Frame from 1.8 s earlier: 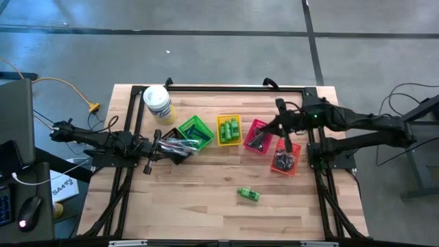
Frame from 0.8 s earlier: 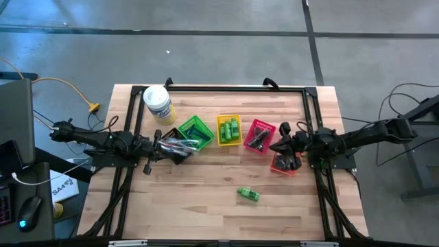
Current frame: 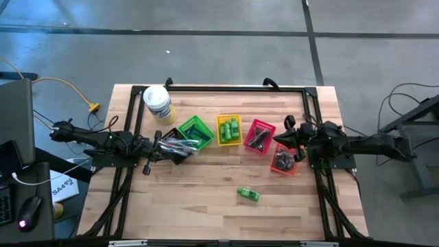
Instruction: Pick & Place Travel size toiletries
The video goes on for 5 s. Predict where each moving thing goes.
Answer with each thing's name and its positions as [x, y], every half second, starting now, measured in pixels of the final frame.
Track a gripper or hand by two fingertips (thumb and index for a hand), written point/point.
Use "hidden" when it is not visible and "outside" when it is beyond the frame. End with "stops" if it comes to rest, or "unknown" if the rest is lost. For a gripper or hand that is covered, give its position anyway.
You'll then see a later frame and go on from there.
robot's left gripper: [173, 158]/[173, 158] [173, 158]/[173, 158] [174, 156]/[174, 156] [175, 155]/[175, 155] [183, 156]/[183, 156] [203, 161]/[201, 168] [226, 181]/[222, 191] [242, 191]/[235, 204] [251, 192]/[244, 207] [252, 187]/[246, 203] [252, 186]/[246, 201]
robot's right gripper: [273, 139]/[273, 139] [281, 138]/[281, 138] [280, 147]/[280, 147] [278, 149]/[278, 149] stops

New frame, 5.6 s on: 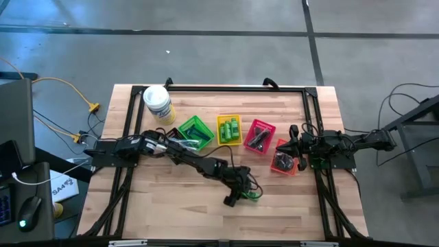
small green bottle: [248, 195] [245, 195] [235, 183] [201, 167] [181, 157] [177, 154] [177, 153] [178, 150] [179, 147] [179, 144] [182, 137]
robot's left gripper: [249, 191]/[246, 199] [246, 194]/[242, 199] [241, 181]/[237, 188] [206, 161]/[203, 169] [184, 153]/[183, 160] [181, 152]/[180, 160] [181, 152]/[180, 159] [182, 146]/[181, 154] [182, 142]/[182, 150] [182, 142]/[182, 150] [182, 133]/[183, 140]

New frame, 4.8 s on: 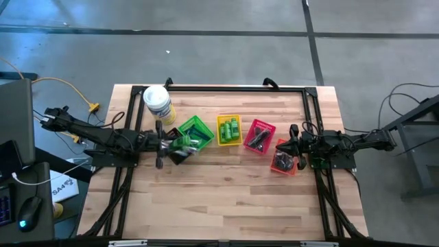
small green bottle: [179, 143] [185, 130] [214, 120] [225, 116] [228, 123] [228, 129] stops
hand on the left: outside outside outside outside [6, 212]/[20, 210] [21, 203]/[38, 204] [25, 202]/[42, 204] [27, 203]/[43, 205] stops
hand on the right: outside outside outside outside [201, 234]/[209, 235] [208, 235]/[216, 236] [207, 237]/[214, 238] [204, 241]/[211, 241] [202, 244]/[208, 244] outside outside
robot's left gripper: [182, 139]/[182, 147] [190, 125]/[191, 132] [215, 113]/[215, 120] [228, 113]/[224, 118] [230, 120]/[225, 123] [230, 127]/[225, 129] [231, 128]/[224, 131] [231, 125]/[223, 130] [230, 125]/[222, 130] [205, 138]/[205, 138] [183, 139]/[183, 139]

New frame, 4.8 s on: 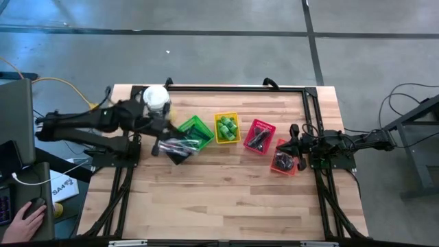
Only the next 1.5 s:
robot's left gripper: [188, 133]/[188, 133] [179, 144]/[179, 144] [173, 144]/[173, 144] [174, 144]/[174, 144]

